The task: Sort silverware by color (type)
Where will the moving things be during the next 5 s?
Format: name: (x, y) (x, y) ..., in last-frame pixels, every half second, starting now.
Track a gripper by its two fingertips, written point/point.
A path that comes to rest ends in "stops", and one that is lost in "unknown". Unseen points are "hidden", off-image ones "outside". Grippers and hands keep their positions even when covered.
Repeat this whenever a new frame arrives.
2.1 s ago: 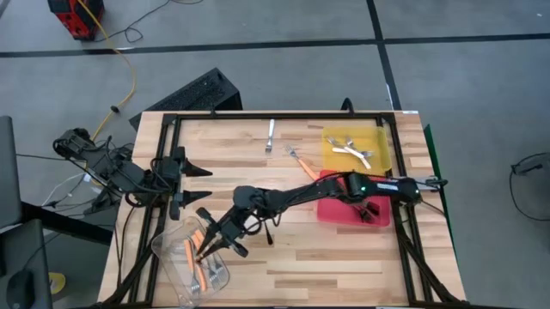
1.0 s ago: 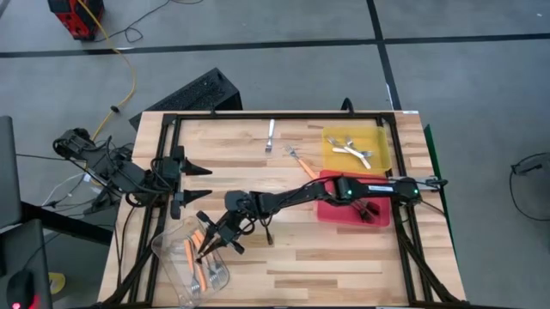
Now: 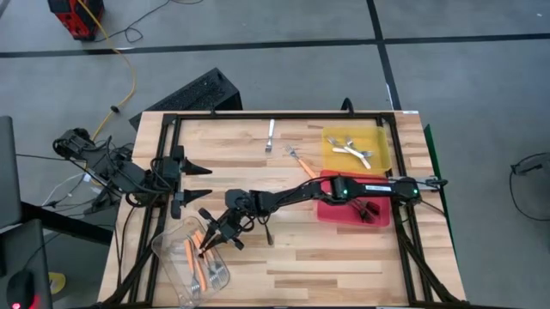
robot's left gripper: (212, 173)/(212, 190) (212, 173)/(212, 190) (211, 171)/(212, 188) (211, 170)/(211, 187) (198, 152)/(200, 169) (181, 137)/(189, 148) (193, 158)/(201, 169) (199, 167)/(206, 177) stops
robot's right gripper: (202, 251)/(199, 248) (201, 246)/(197, 242) (202, 246)/(197, 241) (196, 237)/(191, 232) (206, 213)/(202, 207) (251, 195)/(248, 190) (290, 157)/(290, 153) (309, 140)/(310, 136) (314, 153)/(316, 149) (295, 155)/(299, 148) (281, 150)/(288, 141)

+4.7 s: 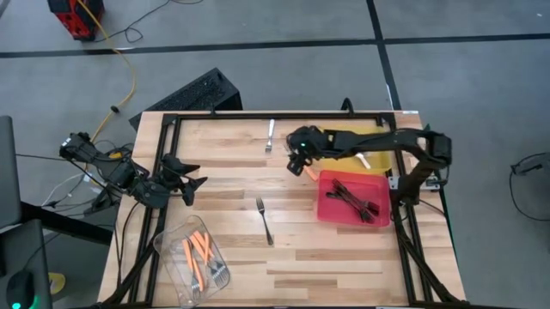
robot's right gripper: (289, 156)/(295, 147) (269, 143)/(276, 136) (266, 139)/(274, 135) (269, 145)/(274, 138) (272, 166)/(271, 157) (304, 156)/(305, 147) (285, 168)/(286, 156) (269, 165)/(270, 148) (268, 159)/(271, 144) (269, 155)/(273, 143) (271, 162)/(272, 155)

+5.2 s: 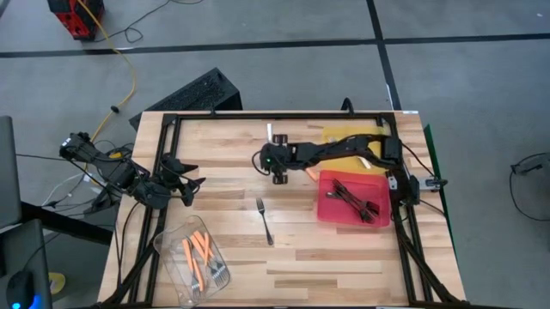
white-handled fork: (270, 139) (270, 139) (270, 139) (270, 139) (270, 139) (270, 139) (270, 141) (267, 152) (273, 179) (278, 197) (280, 203)
robot's right gripper: (272, 161)/(272, 153) (269, 163)/(269, 154) (269, 160)/(270, 151) (270, 163)/(271, 151) (272, 160)/(273, 148) (271, 157)/(272, 150) (271, 154)/(271, 154) (268, 163)/(268, 162) (276, 201)/(276, 200) (289, 234)/(289, 233) (291, 233)/(291, 232)

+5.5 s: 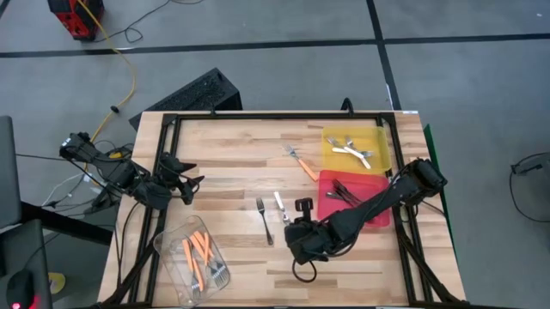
white-handled fork: (282, 209) (288, 189) (301, 178) (318, 164) (335, 154) (345, 148) hidden (345, 146) stops
robot's right gripper: (290, 224)/(290, 224) (292, 207)/(292, 207) (302, 195)/(302, 194) (313, 177)/(313, 177) (319, 161)/(319, 160) (337, 156)/(337, 156) (346, 151)/(346, 151) (339, 146)/(339, 146) (336, 145)/(336, 145) (334, 147)/(335, 146) (331, 148)/(335, 145)

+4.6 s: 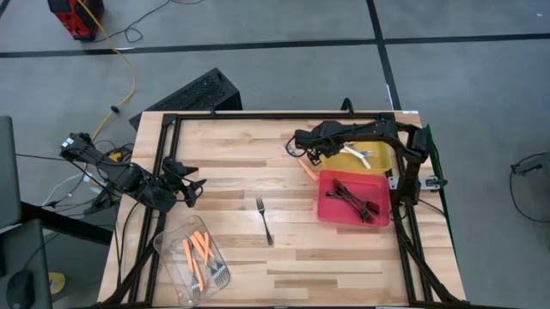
orange-handled fork: (302, 163) (302, 163) (302, 163) (302, 163) (302, 163) (302, 163) (302, 163) (302, 163) (303, 163) (303, 162) (291, 158)
robot's right gripper: (334, 147)/(335, 146) (331, 148)/(336, 144) (310, 144)/(314, 139) (292, 162)/(294, 156) (296, 167)/(301, 158) (293, 160)/(298, 151) (297, 166)/(301, 157) (298, 171)/(303, 162) (302, 169)/(304, 166) (302, 169)/(303, 167) (295, 162)/(296, 160)

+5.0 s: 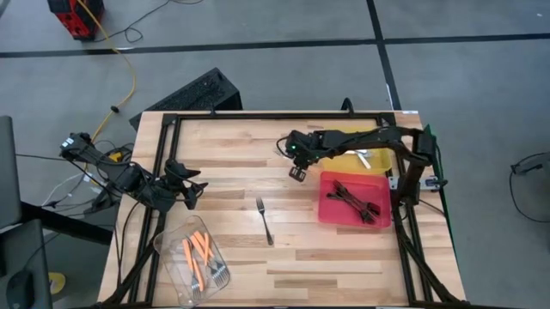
orange-handled fork: (292, 158) (268, 161) (249, 195) (230, 225) (211, 255) (205, 257) (197, 254) (195, 247) (197, 243) (199, 242) (200, 240)
robot's right gripper: (296, 163)/(297, 161) (270, 165)/(270, 163) (247, 199)/(247, 197) (235, 232)/(234, 229) (212, 255)/(210, 251) (207, 258)/(205, 255) (194, 254)/(192, 251) (192, 251)/(192, 248) (194, 245)/(194, 243) (195, 243)/(196, 241) (197, 242)/(198, 240)

